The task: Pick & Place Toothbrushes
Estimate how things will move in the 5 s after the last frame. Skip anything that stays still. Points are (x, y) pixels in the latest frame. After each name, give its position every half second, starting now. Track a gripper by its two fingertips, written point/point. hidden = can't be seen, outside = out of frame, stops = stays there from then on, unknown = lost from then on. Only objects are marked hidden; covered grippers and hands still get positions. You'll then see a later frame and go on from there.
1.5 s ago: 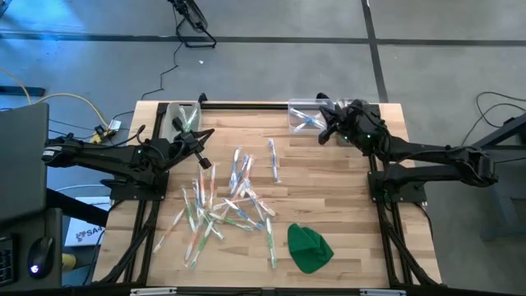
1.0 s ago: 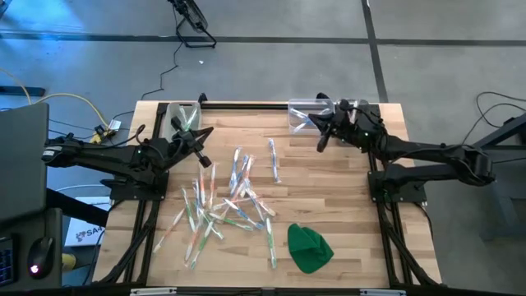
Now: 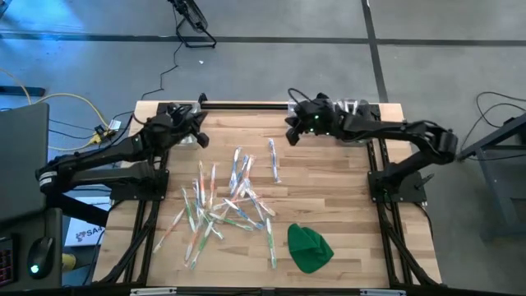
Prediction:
robot's right gripper: (285, 121)/(285, 120) (280, 133)/(280, 133) (282, 139)/(282, 139) (282, 142)/(282, 142) (276, 145)/(276, 145) (277, 147)/(277, 147) (279, 147)/(280, 147) (273, 155)/(278, 153) (271, 157)/(276, 154) (270, 158)/(275, 157) (272, 158)/(272, 158)

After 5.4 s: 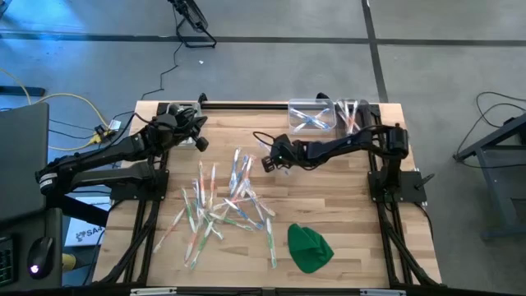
blue wrapped toothbrush: (273, 157) (286, 141) (299, 124) (311, 114) (312, 117) stops
robot's right gripper: (271, 155)/(271, 155) (279, 138)/(279, 138) (301, 114)/(301, 114) (313, 110)/(313, 110) (310, 110)/(310, 110) (309, 111)/(309, 111) (308, 112)/(310, 110) (310, 110)/(313, 105) (305, 105)/(308, 100) (289, 120)/(291, 116) (279, 136)/(281, 131)

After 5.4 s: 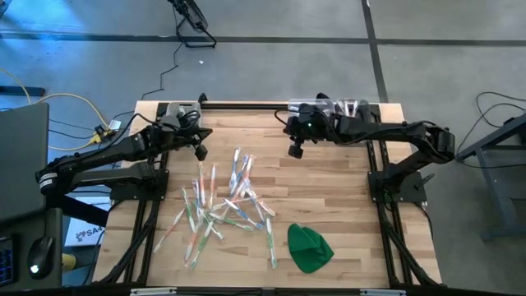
green wrapped toothbrush: (231, 221) (231, 221) (231, 221) (231, 221) (231, 221) (231, 221) (231, 221) (231, 222) (231, 222) (226, 227) (224, 229)
robot's left gripper: (212, 130)/(212, 130) (214, 131)/(214, 131) (221, 144)/(221, 144) (228, 156)/(228, 156) (234, 163)/(234, 163) (227, 167)/(233, 170) (226, 170)/(233, 173) (228, 175)/(235, 178) (230, 177)/(234, 178) (233, 174)/(234, 175) (233, 168)/(234, 169)
robot's right gripper: (284, 131)/(284, 131) (285, 124)/(285, 124) (287, 119)/(287, 119) (285, 110)/(285, 110) stops

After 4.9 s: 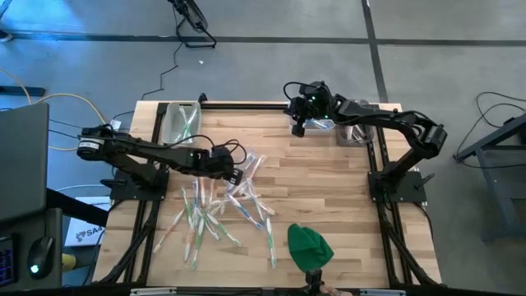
blue wrapped toothbrush: (238, 168) (235, 148) (242, 106) (244, 99) (247, 94) (252, 101) (257, 107) (259, 109) (259, 111) (260, 113) (261, 116)
robot's left gripper: (233, 170)/(234, 170) (232, 152)/(232, 152) (233, 115)/(233, 115) (236, 100)/(236, 101) (237, 102)/(238, 102) (241, 109)/(241, 110) (249, 116)/(249, 116) (249, 117)/(249, 117) stops
robot's right gripper: (284, 112)/(284, 112) (286, 110)/(286, 110) (284, 114)/(284, 114) (271, 112)/(271, 112) (262, 110)/(262, 105) (262, 112)/(263, 99) (262, 111)/(263, 98) (262, 113)/(262, 105) (262, 114)/(262, 110) (263, 120)/(262, 113) (262, 123)/(261, 115)

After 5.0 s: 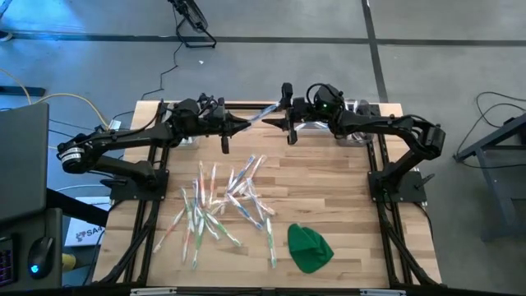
blue wrapped toothbrush: (261, 116) (264, 117) (264, 117) (262, 117) (262, 117) (266, 116) (283, 110) (300, 106) (309, 109) (310, 112) (309, 115)
robot's right gripper: (262, 123)/(261, 115) (261, 124)/(260, 113) (261, 118)/(261, 115) (261, 118)/(261, 117) (261, 118)/(261, 117) (263, 113)/(263, 113) (275, 105)/(275, 105) (293, 102)/(293, 102) (302, 105)/(302, 104) (307, 105)/(307, 105) (309, 110)/(309, 110)

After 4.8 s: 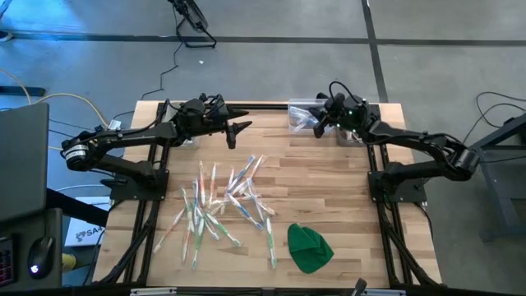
robot's left gripper: (249, 112)/(252, 121) (249, 112)/(252, 121) (249, 112)/(252, 121) (249, 112)/(252, 121) (248, 111)/(252, 119) (248, 111)/(251, 119) (247, 109)/(251, 118) (245, 108)/(249, 116) (245, 109)/(249, 117) (244, 118)/(248, 126) (241, 144)/(244, 150)
robot's right gripper: (309, 109)/(309, 109) (308, 108)/(309, 108) (308, 108)/(308, 107) (302, 114)/(302, 113) (302, 113)/(303, 113) (303, 114)/(304, 113) (307, 106)/(312, 102) (310, 99)/(319, 93) (300, 104)/(305, 97) (290, 115)/(293, 110) (285, 127)/(286, 123)

